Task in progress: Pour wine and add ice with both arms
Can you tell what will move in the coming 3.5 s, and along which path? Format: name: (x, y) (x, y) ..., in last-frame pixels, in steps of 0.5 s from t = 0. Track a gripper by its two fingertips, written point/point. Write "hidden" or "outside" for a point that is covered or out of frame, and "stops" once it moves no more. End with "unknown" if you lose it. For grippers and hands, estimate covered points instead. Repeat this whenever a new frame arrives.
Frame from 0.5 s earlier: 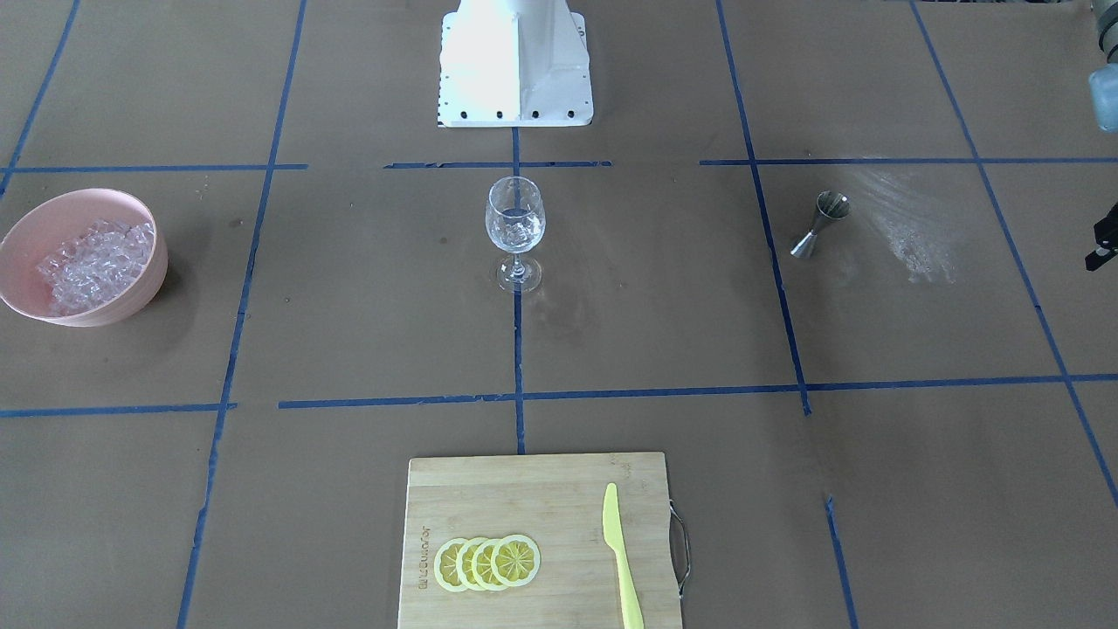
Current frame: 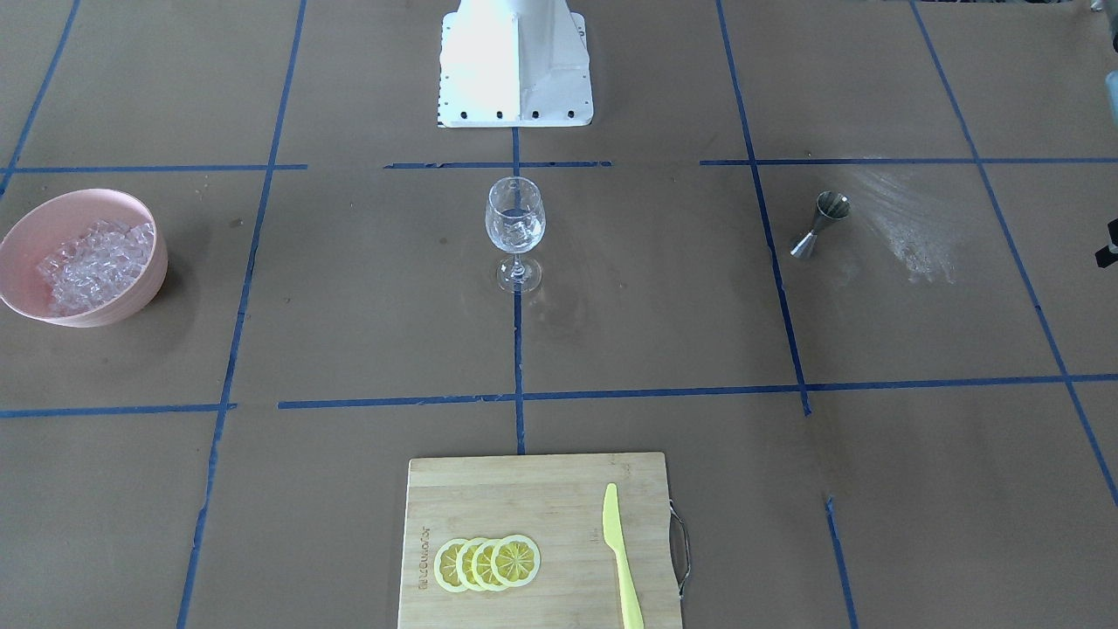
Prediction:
robot's left gripper: outside/(1100, 261) outside outside/(1116, 253) outside/(1116, 254) outside outside stops

